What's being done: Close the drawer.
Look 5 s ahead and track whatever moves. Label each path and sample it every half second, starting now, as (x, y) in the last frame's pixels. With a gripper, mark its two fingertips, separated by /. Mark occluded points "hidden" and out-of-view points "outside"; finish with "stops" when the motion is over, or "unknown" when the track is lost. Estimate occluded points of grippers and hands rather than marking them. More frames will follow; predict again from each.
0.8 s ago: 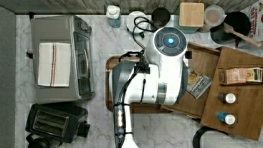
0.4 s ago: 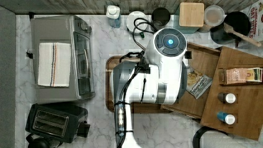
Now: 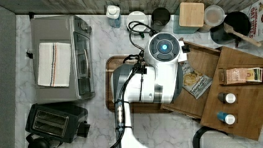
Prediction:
wooden drawer with black handle: (192, 79) (192, 79) (192, 79) (192, 79) (193, 79) (194, 79) (195, 80) (210, 84) (226, 89) (231, 90) (231, 90)
gripper: (155, 65)/(152, 63) (153, 64)/(150, 63) (149, 70)/(146, 69) (149, 70)/(146, 69) (149, 70)/(146, 69) (153, 71)/(150, 70) (161, 72)/(157, 71) (176, 74)/(173, 74) (195, 79)/(191, 79) (199, 81)/(195, 80) (200, 81)/(196, 80)

